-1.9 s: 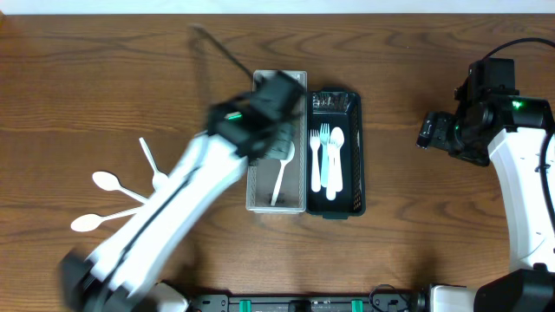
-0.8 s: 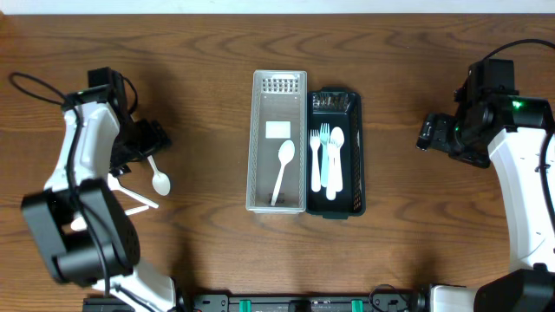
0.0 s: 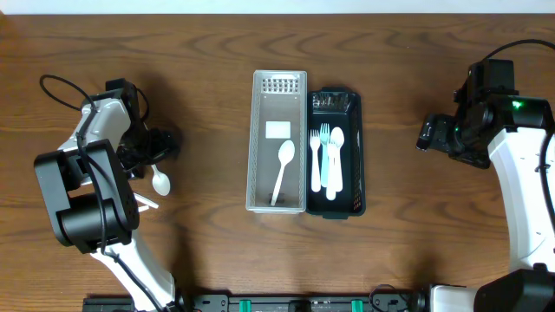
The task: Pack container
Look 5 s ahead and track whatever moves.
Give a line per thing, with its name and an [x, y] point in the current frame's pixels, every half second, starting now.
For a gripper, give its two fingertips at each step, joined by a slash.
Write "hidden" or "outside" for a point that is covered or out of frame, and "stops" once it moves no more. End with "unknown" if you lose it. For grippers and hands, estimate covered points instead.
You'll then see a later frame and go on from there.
white plastic spoon: [155, 169] [156, 169] [158, 169] [182, 166] [241, 160] [275, 158] [272, 164] [270, 169] stops
robot's left gripper: [143, 175]/[174, 158] [155, 171]/[165, 165] [157, 170]/[163, 167] [156, 167]/[157, 166] [203, 133]/[204, 133] [284, 154]/[285, 154] [266, 157]/[286, 163] [95, 154]/[133, 122] [77, 193]/[98, 153] [100, 198]/[118, 164] [111, 202]/[130, 170]

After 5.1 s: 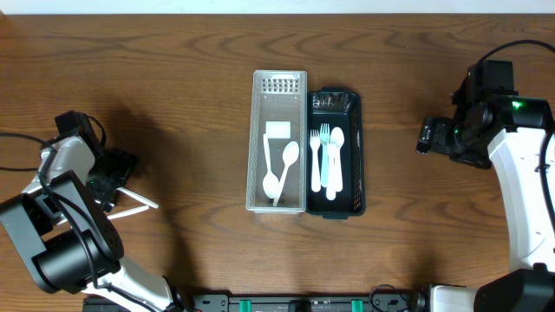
white plastic spoon: [123, 189] [123, 188] [137, 178] [172, 152] hidden [273, 166] [274, 158] stops
robot's left gripper: [113, 203]/[132, 171] [119, 193]/[128, 179] [124, 189]/[124, 188] [157, 146]/[157, 145] [270, 138]/[270, 138] [271, 153]/[284, 155] [236, 118]/[260, 120] [52, 204]/[63, 169] [89, 252]/[87, 222] [97, 233]/[99, 205] [98, 230]/[104, 203]

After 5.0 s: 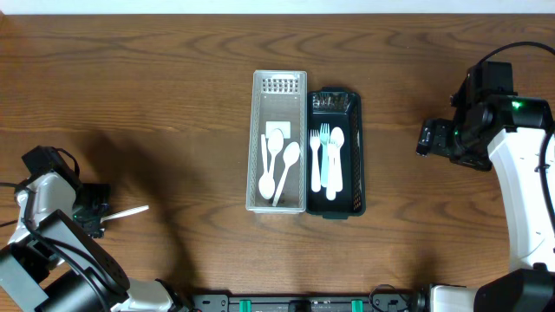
white plastic spoon: [266, 170] [266, 170] [266, 170] [266, 170] [266, 170] [266, 170] [265, 170] [261, 171] [256, 171] stops
white plastic spoon: [107, 218] [107, 218] [107, 218] [109, 217] [131, 204] [205, 139] [281, 120] [265, 157] [259, 156] stops
white plastic spoon: [285, 171] [285, 171] [285, 171] [285, 171] [285, 171] [285, 171] [284, 171] [280, 172] [276, 172] stops
clear plastic basket: [277, 141] [277, 141] [277, 141] [277, 141] [277, 141] [277, 141] [276, 141] [272, 142] [268, 142] stops
robot's left gripper: [98, 230]/[104, 203] [99, 233]/[105, 205] [101, 233]/[107, 207] [105, 220]/[106, 216] [120, 205]/[120, 204] [206, 126]/[206, 126] [268, 142]/[269, 143] [247, 143]/[286, 153] [191, 97]/[240, 98] [173, 134]/[204, 127] [224, 157]/[227, 157]
robot's right gripper: [421, 146]/[461, 158] [421, 146]/[461, 158] [420, 147]/[461, 158] [421, 147]/[461, 158] [421, 147]/[461, 158] [421, 146]/[461, 157] [420, 146]/[461, 158] [420, 146]/[461, 157] [416, 118]/[460, 130] [395, 122]/[440, 125] [396, 124]/[441, 127]

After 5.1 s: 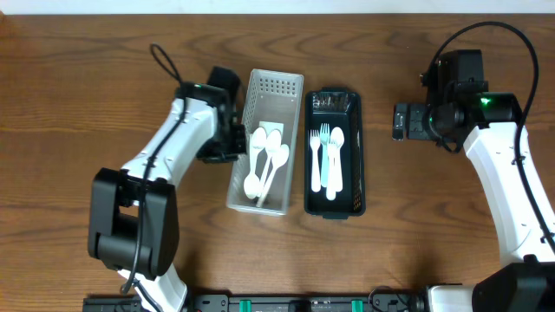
white plastic spoon: [252, 171] [260, 173] [261, 173] stops
white plastic spoon: [274, 172] [281, 174] [283, 174] stops
clear plastic basket: [266, 142] [274, 144] stops
robot's left gripper: [229, 159]/[232, 158] [240, 165]/[241, 165] [248, 167]/[249, 167] [216, 147]/[229, 145] [182, 75]/[221, 71] [156, 77]/[199, 76] [148, 108]/[198, 106] [158, 175]/[205, 176] stops
robot's right gripper: [396, 124]/[441, 127] [396, 124]/[441, 127] [396, 124]/[441, 127] [396, 112]/[442, 115] [397, 65]/[444, 62] [412, 82]/[459, 81] [415, 135]/[465, 135] [422, 190]/[475, 191] [418, 203]/[469, 203] [414, 223]/[463, 221] [409, 185]/[460, 182]

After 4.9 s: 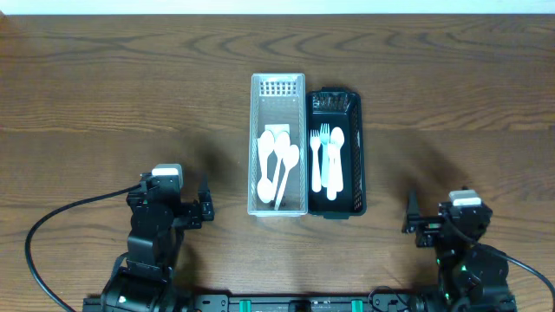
robot's left gripper: [157, 176]/[204, 176] [157, 176]/[204, 176] [157, 176]/[204, 176] [157, 176]/[204, 176] [136, 189]/[184, 183] [143, 176]/[191, 175] stops
robot's right gripper: [411, 192]/[462, 189] [395, 180]/[444, 171] stops

